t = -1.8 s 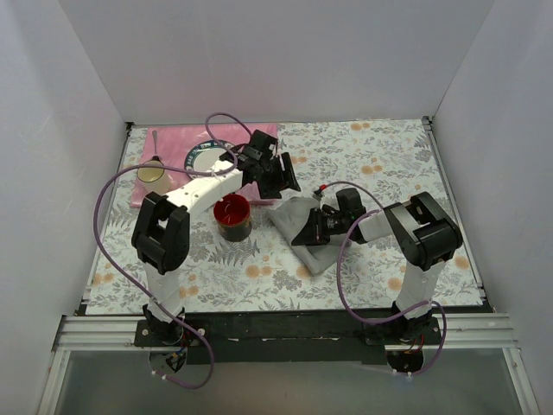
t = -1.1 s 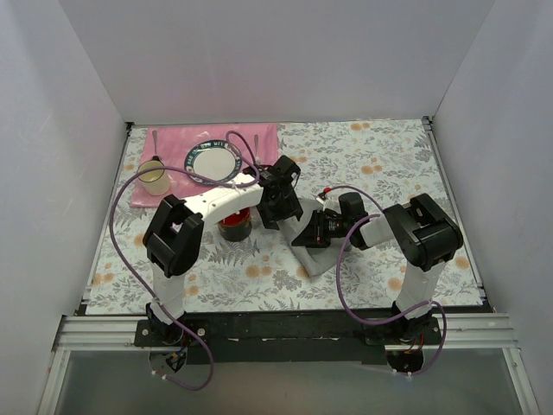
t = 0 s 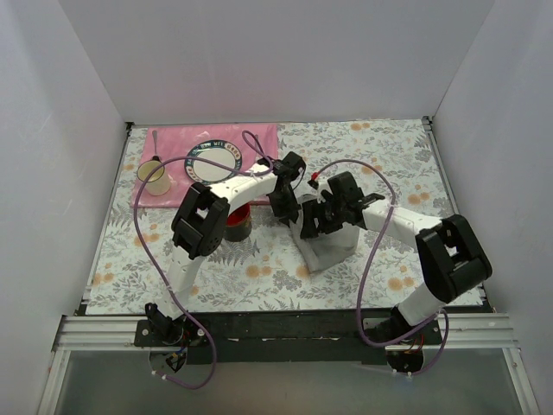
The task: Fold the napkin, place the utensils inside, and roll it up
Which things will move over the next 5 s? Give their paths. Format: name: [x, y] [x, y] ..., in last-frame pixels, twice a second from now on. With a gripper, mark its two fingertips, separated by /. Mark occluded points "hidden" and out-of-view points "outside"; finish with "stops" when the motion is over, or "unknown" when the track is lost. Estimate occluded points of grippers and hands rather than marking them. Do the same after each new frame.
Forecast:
robot's left gripper: [290, 227]/[293, 226] [289, 228]/[292, 227] [289, 229]/[292, 228] [280, 229]/[297, 225] [279, 210]/[306, 205] [297, 206]/[306, 205] [297, 211]/[301, 210] [295, 212]/[297, 212] [293, 205]/[306, 204] [307, 215]/[311, 215] [314, 221]/[316, 220]
robot's right gripper: [301, 236]/[315, 231] [291, 249]/[308, 234] [303, 242]/[305, 241] [300, 240]/[303, 239] [297, 239]/[300, 238] [299, 239]/[301, 240] [302, 242]/[304, 243] [317, 247]/[326, 247] [318, 247]/[320, 247] [318, 246]/[320, 247] [321, 243]/[336, 240]

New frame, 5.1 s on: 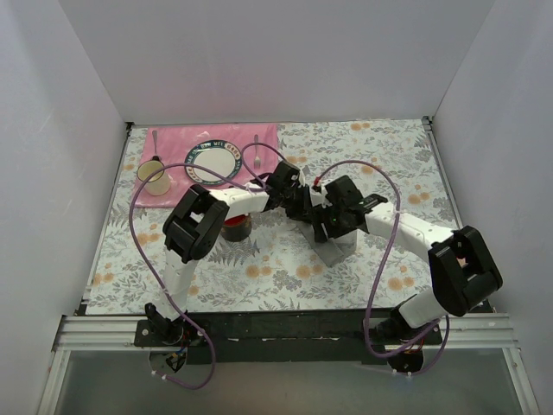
grey cloth napkin: [327, 231] [327, 230] [323, 231] [313, 232] [311, 238] [314, 243] stops
robot's left gripper: [314, 221]/[316, 220] [310, 221]/[312, 220] [308, 221]/[310, 220] [300, 202]/[313, 199] [277, 212]/[298, 204] [283, 237]/[302, 226] [296, 231]/[299, 229] [293, 235]/[296, 232] [291, 236]/[295, 234] [281, 232]/[303, 224] [288, 220]/[303, 216]
robot's right gripper: [316, 239]/[333, 232] [305, 238]/[321, 226] [302, 237]/[311, 232] [302, 235]/[303, 235] [301, 242]/[302, 242] [300, 248]/[301, 248] [302, 247]/[311, 244] [289, 260]/[313, 246] [296, 255]/[307, 250] [305, 252]/[308, 251] [302, 249]/[304, 249]

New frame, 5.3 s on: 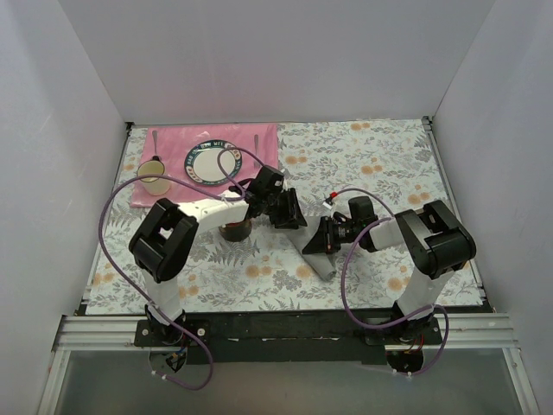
grey cloth napkin: [312, 243] [315, 242] [319, 238] [320, 237] [319, 238] [318, 235] [314, 230] [316, 236] [317, 242] stops
robot's left gripper: [298, 226]/[306, 224] [295, 227]/[302, 225] [297, 225]/[303, 223] [298, 224]/[304, 222] [298, 223]/[303, 221] [297, 223]/[302, 220] [293, 200]/[307, 195] [286, 217]/[303, 211] [285, 232]/[306, 222] [292, 232]/[300, 227] [295, 234]/[299, 231]
robot's right gripper: [303, 251]/[305, 252] [310, 249]/[313, 250] [326, 252]/[336, 251] [339, 253]/[347, 253] [306, 246]/[326, 231] [311, 245]/[325, 233] [313, 239]/[319, 236] [305, 239]/[309, 239] [304, 242]/[308, 243] [303, 244]/[311, 245] [302, 249]/[324, 238]

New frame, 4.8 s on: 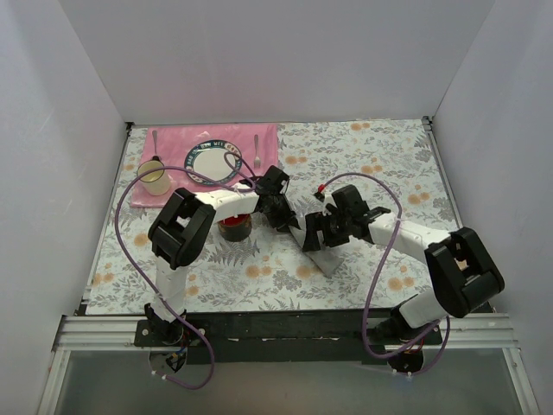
grey cloth napkin: [317, 244] [312, 245] [308, 245] [309, 244] [309, 240] stops
robot's left gripper: [295, 232]/[300, 229] [296, 233]/[300, 231] [294, 236]/[299, 233] [292, 233]/[310, 225] [289, 215]/[307, 208] [297, 220]/[305, 217] [300, 222]/[305, 221] stops
robot's right gripper: [303, 249]/[322, 244] [296, 251]/[317, 235] [307, 248]/[315, 239] [308, 246]/[311, 244] [303, 243]/[306, 243] [298, 244]/[300, 243] [303, 247]/[311, 245] [320, 256]/[328, 254] [304, 242]/[323, 231] [294, 248]/[309, 233] [299, 242]/[307, 236]

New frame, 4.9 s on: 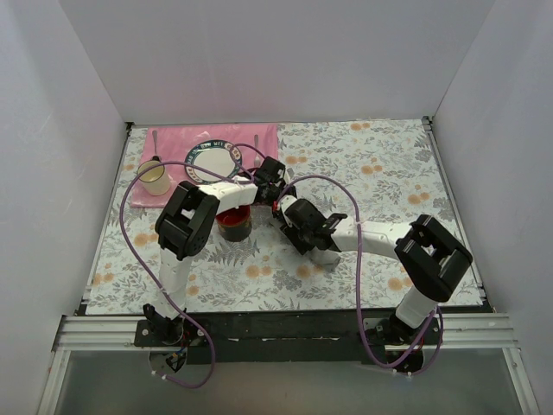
grey cloth napkin: [308, 238] [306, 235] [310, 234] [314, 242] [316, 245] [316, 246] [314, 246] [312, 243] [309, 239] [308, 246] [313, 252]
robot's left gripper: [300, 224]/[304, 222] [292, 186]/[298, 184] [282, 198]/[287, 196] [304, 218]/[308, 217] [303, 223]/[307, 222] [304, 223]/[307, 222] [301, 223]/[304, 222] [300, 221]/[303, 220] [295, 201]/[300, 199] [296, 191]/[301, 189] [308, 221]/[312, 219]
robot's right gripper: [299, 244]/[308, 236] [301, 240]/[307, 236] [303, 237]/[308, 236] [306, 242]/[309, 243] [307, 242]/[310, 243] [300, 246]/[319, 240] [296, 244]/[317, 230] [302, 242]/[309, 238] [299, 234]/[302, 233] [302, 246]/[305, 246] [306, 249]/[308, 250]

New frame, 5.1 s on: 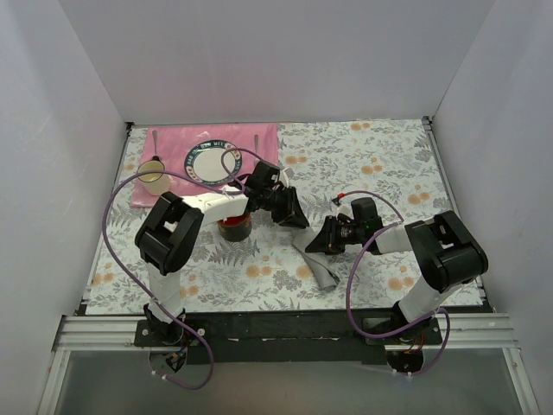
robot's left gripper: [305, 226]/[309, 225] [300, 233]/[303, 232] [306, 216]/[309, 215] [304, 220]/[307, 219] [304, 214]/[308, 212] [307, 233]/[310, 232] [311, 220]/[315, 218] [309, 228]/[312, 226] stops
robot's right gripper: [307, 249]/[309, 250] [308, 249]/[310, 250] [309, 249]/[311, 250] [309, 248]/[311, 249] [309, 248]/[311, 249] [308, 249]/[310, 249] [308, 248]/[311, 249] [308, 248]/[312, 248] [315, 247]/[329, 246] [319, 241]/[320, 241] [327, 255]/[327, 255]

